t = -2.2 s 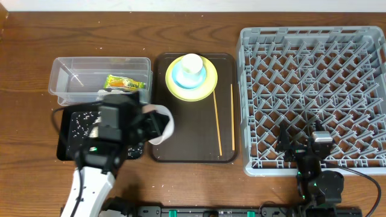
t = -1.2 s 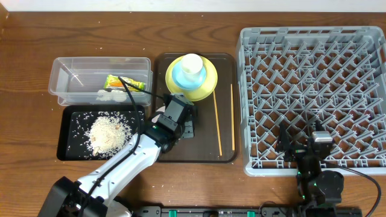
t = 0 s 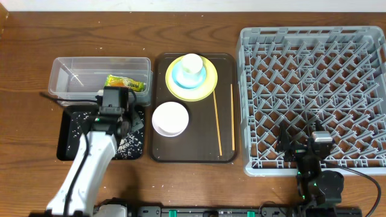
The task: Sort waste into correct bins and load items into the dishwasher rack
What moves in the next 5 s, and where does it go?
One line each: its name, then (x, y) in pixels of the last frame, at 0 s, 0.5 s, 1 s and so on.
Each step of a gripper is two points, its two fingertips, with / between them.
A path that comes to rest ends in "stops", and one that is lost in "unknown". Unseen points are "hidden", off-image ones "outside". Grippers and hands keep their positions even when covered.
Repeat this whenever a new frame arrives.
robot's left gripper: (126, 124)/(127, 123) (136, 127)/(136, 127) (140, 124)/(141, 124) (142, 122)/(143, 122) (145, 120)/(146, 120) (124, 132)/(126, 131) (98, 169)/(100, 164) (98, 178)/(99, 173) (99, 172)/(100, 170) (104, 169)/(104, 167) (106, 163)/(106, 162)

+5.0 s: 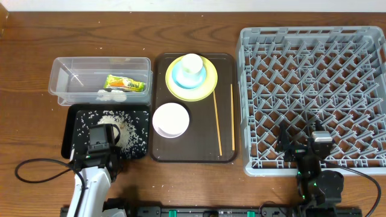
robot's left gripper: (106, 163)/(106, 162) (106, 160)/(107, 159) (110, 154)/(112, 151) (125, 137)/(128, 135) (117, 125)/(134, 114) (116, 126)/(136, 112) stops
robot's right gripper: (280, 124)/(313, 122) (280, 124)/(313, 122) (280, 124)/(313, 122) (280, 124)/(313, 122) (280, 124)/(313, 122) (280, 124)/(313, 122) (284, 121)/(318, 120) (282, 88)/(318, 90) (222, 91)/(238, 90) (206, 111)/(216, 109) (210, 110)/(217, 109)

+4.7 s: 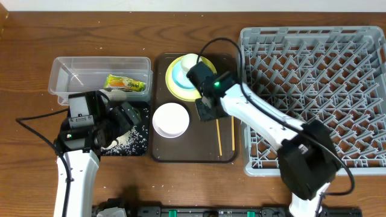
wooden chopstick: (217, 122) (217, 122) (217, 122) (217, 122) (218, 124) (227, 122) (251, 105) (275, 87) (272, 92) (268, 94) (262, 102)
robot's right gripper: (206, 114)/(216, 112) (211, 110)/(217, 109) (214, 109)/(220, 108) (215, 108)/(221, 108) (215, 113)/(218, 112) (221, 106)/(221, 106) (249, 74)/(249, 74) (274, 71)/(274, 71) (269, 78)/(269, 78) (266, 80)/(266, 80) (264, 81)/(268, 81)

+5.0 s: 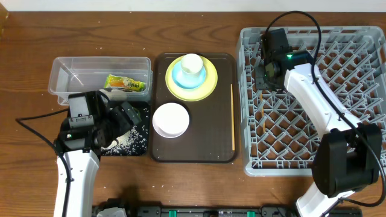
robot's right gripper: (264, 81)/(268, 81) (252, 84)/(259, 84) (233, 78)/(241, 79) (199, 94)/(222, 91) (196, 94)/(206, 92) (207, 101)/(215, 101) (218, 101)/(227, 102) (223, 106)/(232, 107) (221, 107)/(232, 109) (220, 108)/(229, 110) (219, 109)/(227, 110)

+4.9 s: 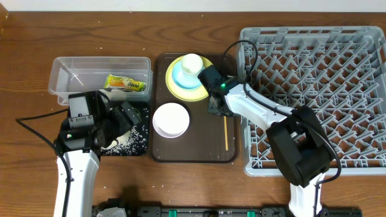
wooden chopstick: (225, 118) (224, 118) (224, 118) (221, 118) (226, 124) (241, 104) (271, 97) (277, 94) stops
robot's right gripper: (219, 108)/(227, 110) (216, 113)/(223, 114) (218, 116)/(223, 117) (221, 117)/(221, 117) (225, 122)/(225, 122) (241, 96)/(241, 96) (274, 90)/(274, 90) stops

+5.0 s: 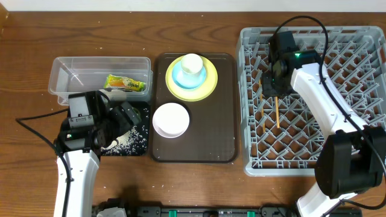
white bowl: (171, 120) (171, 120) (171, 120) (171, 120) (171, 120) (171, 120) (171, 120) (171, 120) (171, 120) (171, 121) (182, 122)
wooden chopstick: (276, 95) (276, 95) (274, 98) (270, 102) stops
robot's left gripper: (115, 128)/(137, 112) (115, 128)/(137, 112) (115, 128)/(137, 112) (115, 128)/(137, 112) (115, 128)/(137, 112) (115, 128)/(137, 112) (112, 127)/(134, 112) (89, 136)/(111, 117) stops
robot's right gripper: (274, 90)/(275, 90) (274, 91)/(275, 91) (272, 93)/(273, 93) (271, 94)/(273, 94) (271, 95)/(274, 94) (238, 78)/(246, 77) (176, 112)/(184, 103) (156, 129)/(162, 117) (158, 130)/(162, 122) (167, 123)/(168, 123) (191, 119)/(191, 119)

